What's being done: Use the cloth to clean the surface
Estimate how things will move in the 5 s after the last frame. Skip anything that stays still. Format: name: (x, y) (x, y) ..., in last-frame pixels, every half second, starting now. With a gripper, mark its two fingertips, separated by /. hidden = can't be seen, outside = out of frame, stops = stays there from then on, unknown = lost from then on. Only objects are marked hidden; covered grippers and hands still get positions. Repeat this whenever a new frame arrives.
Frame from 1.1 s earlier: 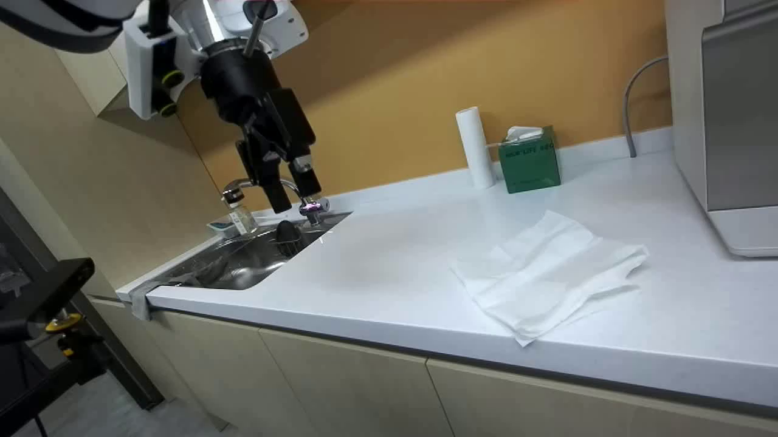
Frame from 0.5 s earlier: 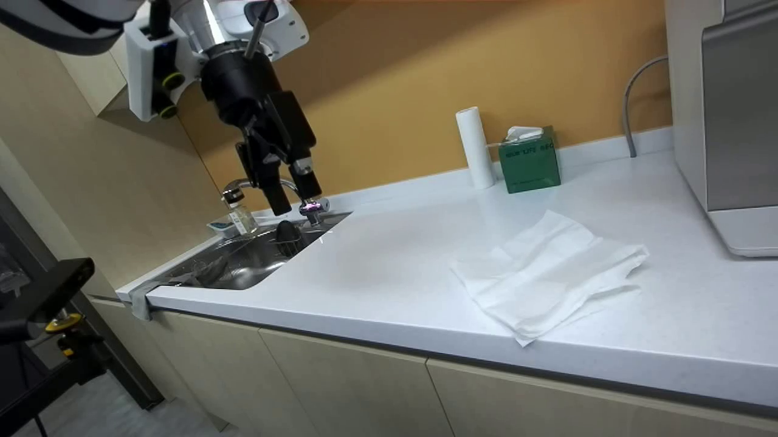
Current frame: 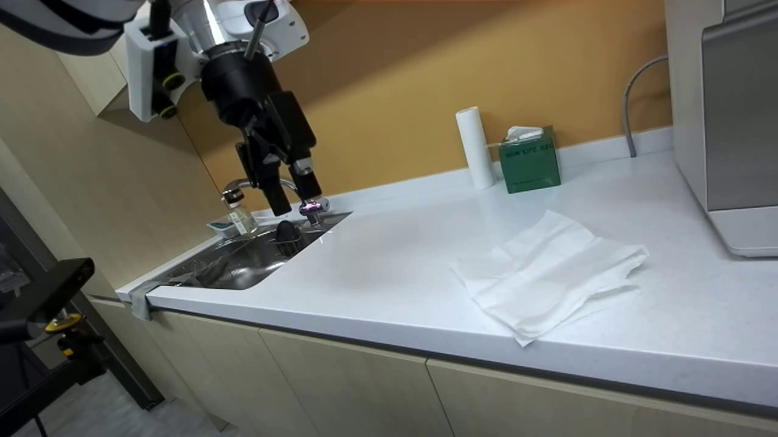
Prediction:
white cloth: (548, 274) (548, 274) (548, 274) (548, 274) (548, 274) (548, 274) (548, 274) (548, 274) (545, 273) (507, 270) (438, 272)
gripper: (313, 196)/(285, 212) (317, 195)/(288, 211) (355, 195)/(315, 209) (437, 187)/(399, 186) (516, 179)/(474, 172) (582, 185)/(532, 183) (539, 238)/(503, 226) (529, 266)/(499, 245) (530, 289)/(505, 265) (503, 286)/(489, 277) (428, 280)/(426, 280)

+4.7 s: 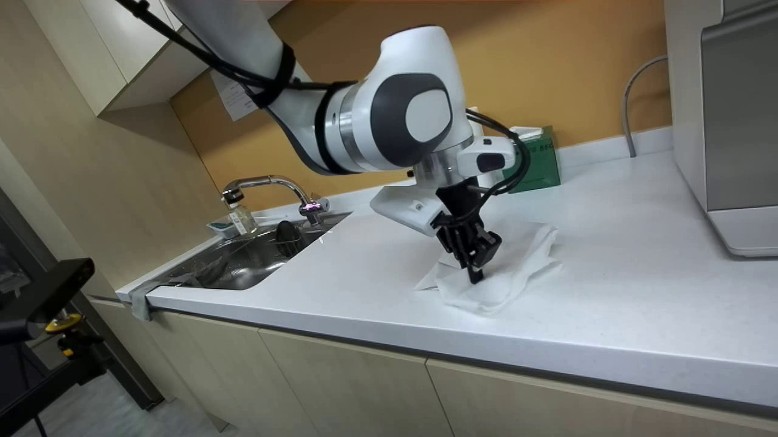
white cloth: (489, 269) (414, 273) (475, 269) (547, 265) (550, 251) (480, 237) (467, 244) (488, 260) (500, 267) stops
gripper: (480, 280)/(473, 277) (405, 284)/(404, 284) (414, 283)/(412, 283) (532, 279)/(530, 278) (539, 264)/(537, 264) (470, 246)/(469, 245) (409, 258)/(408, 258) (450, 278)/(448, 278) (488, 279)/(485, 278) (478, 239)/(461, 235) (457, 178)/(438, 181)

